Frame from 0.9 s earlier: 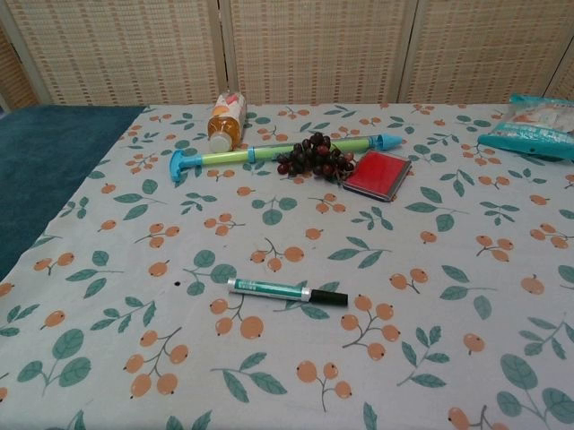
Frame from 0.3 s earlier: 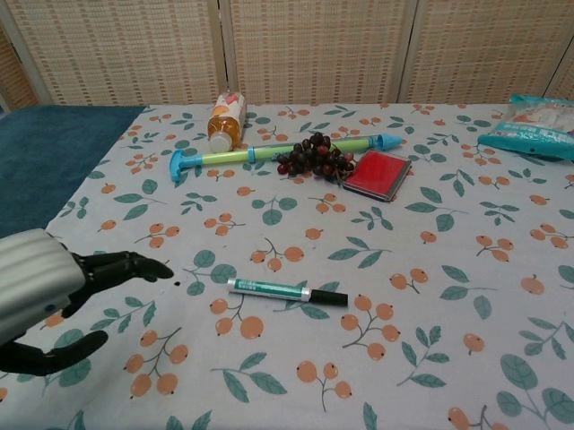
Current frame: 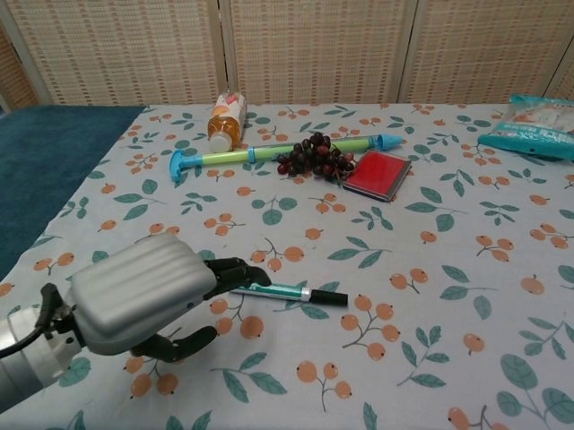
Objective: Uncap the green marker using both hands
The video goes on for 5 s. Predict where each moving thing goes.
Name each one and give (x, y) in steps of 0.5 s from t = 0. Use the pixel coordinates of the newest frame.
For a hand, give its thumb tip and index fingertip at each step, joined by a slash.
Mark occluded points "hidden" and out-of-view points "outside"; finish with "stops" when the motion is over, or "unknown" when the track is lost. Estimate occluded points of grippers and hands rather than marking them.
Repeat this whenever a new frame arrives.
green marker body: (274, 290) (274, 290) (273, 290) (273, 270) (288, 246) (310, 239) (322, 244) (323, 244) (321, 246) (325, 248) (324, 250)
black marker cap: (329, 298) (329, 298) (327, 299) (330, 277) (346, 249) (370, 241) (385, 248) stops
left robot hand: (214, 331)/(268, 283) (243, 310)/(276, 280) (251, 298)/(268, 281) (252, 280)/(266, 263) (267, 257)/(280, 239) (286, 251)/(299, 232) (297, 257)/(310, 237) (297, 256)/(310, 236) (296, 258)/(310, 238) (298, 260)/(312, 241) (298, 262)/(311, 243)
right robot hand: outside outside outside outside (472, 251)/(441, 196) (407, 249)/(386, 207) (388, 257)/(375, 227) (383, 263)/(376, 238) stops

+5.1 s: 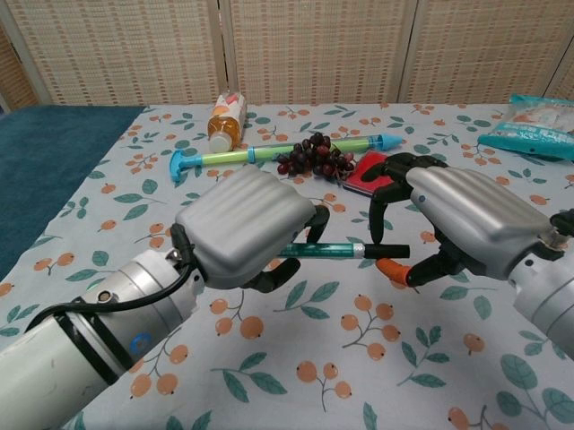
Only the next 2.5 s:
green marker body: (324, 251) (321, 248) (321, 242) (320, 245) (266, 220) (235, 230)
black marker cap: (387, 251) (384, 231) (383, 211) (387, 200) (424, 211) (404, 255)
left robot hand: (298, 262)/(311, 243) (300, 267)/(311, 244) (307, 266)/(315, 238) (306, 271)/(315, 241) (247, 237)/(260, 216) (215, 242)/(230, 226)
right robot hand: (378, 263)/(376, 242) (373, 245)/(372, 225) (376, 227)/(377, 206) (379, 214)/(383, 193) (415, 223)/(420, 206) (397, 266)/(396, 248)

